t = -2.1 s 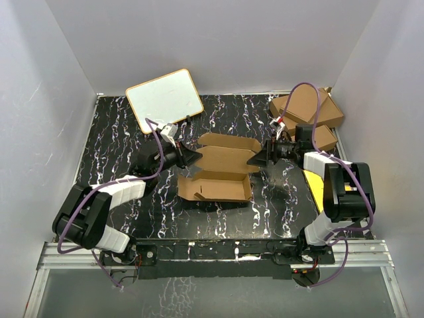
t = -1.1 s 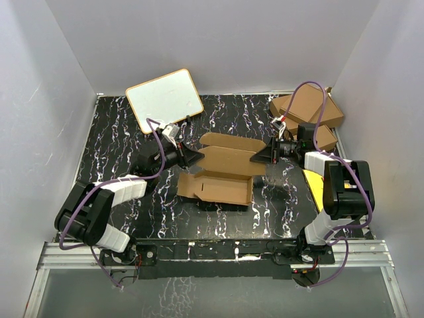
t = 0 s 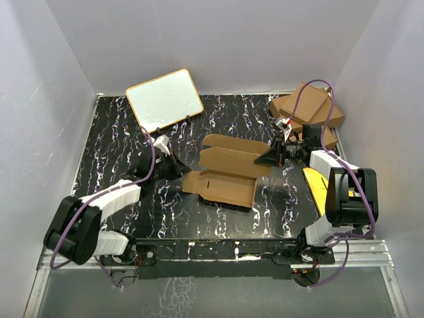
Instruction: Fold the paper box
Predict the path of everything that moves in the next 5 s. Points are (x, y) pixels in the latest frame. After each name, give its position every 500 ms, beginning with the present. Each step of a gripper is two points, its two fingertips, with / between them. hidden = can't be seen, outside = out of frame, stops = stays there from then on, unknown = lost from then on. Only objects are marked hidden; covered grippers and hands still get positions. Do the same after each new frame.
robot's left gripper: (190, 169)/(191, 169) (201, 169)/(202, 169) (203, 177)/(204, 177) (208, 174)/(209, 174) (211, 171)/(211, 171) (214, 171)/(215, 171) (211, 172)/(211, 171) (196, 180)/(197, 180) (194, 194)/(194, 194) (203, 184)/(204, 184) (173, 173)/(188, 171)

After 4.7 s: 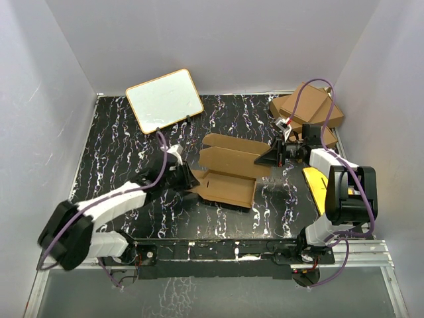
brown cardboard box with flaps: (229, 170) (229, 172) (229, 173) (230, 174) (232, 167) (234, 164) (235, 161) (238, 160) (242, 164) (244, 170) (244, 173)
robot's left gripper: (195, 183)/(199, 183) (170, 178)/(185, 176) (183, 182)/(191, 180) (190, 179)/(191, 179) (193, 176)/(194, 176) (201, 176)/(202, 176) (205, 167)/(206, 167) (210, 165)/(210, 165) (217, 169)/(218, 169) (218, 172)/(219, 173) (216, 173)/(216, 173)
robot's right gripper: (254, 160)/(254, 160) (254, 162)/(254, 161) (255, 162)/(254, 162) (254, 163)/(254, 162) (256, 156)/(256, 155) (255, 155)/(256, 154) (256, 153)/(256, 152) (258, 153)/(258, 152) (263, 160)/(263, 158) (263, 168)/(263, 166) (264, 170)/(264, 169)

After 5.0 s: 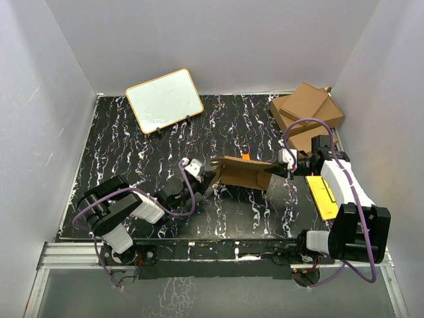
robot's left gripper: (216, 172)/(216, 173) (217, 175)/(218, 176) (217, 178)/(218, 178) (217, 178)/(218, 178) (213, 177)/(218, 179) (190, 165)/(197, 165) (206, 172)/(212, 174) (216, 173)/(222, 177) (216, 175)/(223, 179) (216, 176)/(223, 181) (220, 171)/(228, 177)

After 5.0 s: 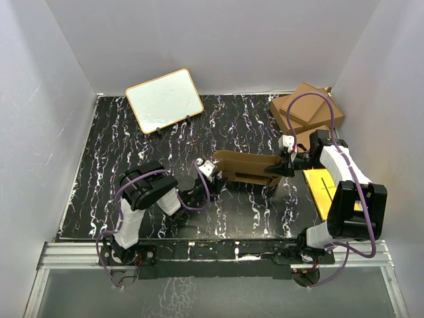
brown cardboard box with flaps: (248, 167) (248, 167) (248, 166) (249, 163) (249, 160) (250, 156) (250, 155) (249, 154) (249, 154) (247, 156) (240, 169)
robot's left gripper: (221, 171)/(228, 177) (221, 170)/(228, 176) (221, 170)/(229, 176) (220, 168)/(229, 175) (222, 164)/(231, 170) (223, 162)/(230, 167) (225, 160)/(231, 163) (226, 159)/(229, 161) (226, 160)/(228, 161) (221, 165)/(223, 166) (214, 184)/(215, 184)
robot's right gripper: (264, 170)/(264, 169) (264, 170)/(264, 169) (264, 170)/(264, 168) (264, 166)/(264, 165) (264, 164)/(264, 163) (264, 161)/(264, 160) (263, 159)/(263, 158) (263, 159)/(263, 158) (262, 159)/(262, 159) (262, 154)/(262, 153) (254, 162)/(256, 158)

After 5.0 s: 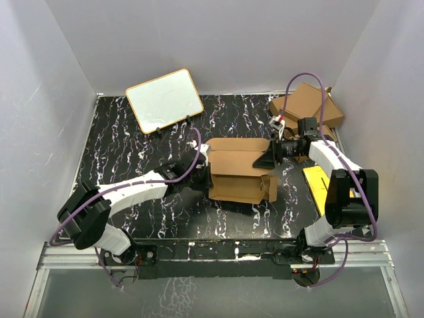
brown cardboard box with flaps: (240, 170) (237, 177) (234, 179) (232, 180) (229, 182) (227, 183) (225, 181) stops
robot's left gripper: (211, 186)/(213, 186) (205, 193)/(207, 193) (204, 196)/(205, 196) (201, 198)/(202, 198) (200, 194)/(202, 194) (195, 196)/(199, 196) (196, 194)/(198, 194) (196, 190)/(200, 190) (195, 189)/(198, 189) (195, 187)/(198, 188) (195, 180)/(203, 180)
robot's right gripper: (252, 164)/(254, 160) (250, 171)/(253, 166) (255, 173)/(260, 164) (262, 169)/(269, 159) (261, 175)/(264, 171) stops

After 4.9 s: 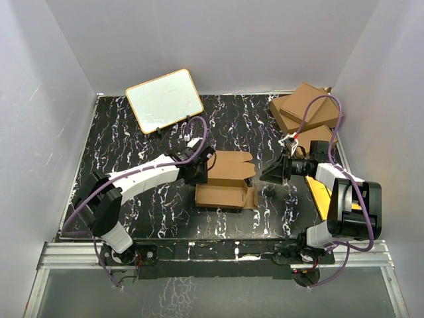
brown cardboard box with flaps: (223, 179) (223, 179) (223, 179) (223, 179) (219, 176) (211, 172) (211, 172) (213, 172) stops
robot's left gripper: (195, 181)/(202, 181) (178, 158)/(194, 153) (190, 169)/(197, 162) (197, 166)/(198, 165) (193, 166)/(194, 166) (182, 164)/(182, 164) (184, 165)/(185, 165) (185, 166)/(186, 166) (188, 165)/(189, 165) stops
robot's right gripper: (259, 177)/(262, 172) (260, 175)/(262, 170) (260, 177)/(262, 172) (260, 177)/(262, 171) (260, 177)/(262, 171) (255, 177)/(258, 172) (239, 181)/(247, 172) (240, 178)/(247, 172) (241, 178)/(247, 172) (241, 179)/(248, 173) (244, 177)/(245, 176)

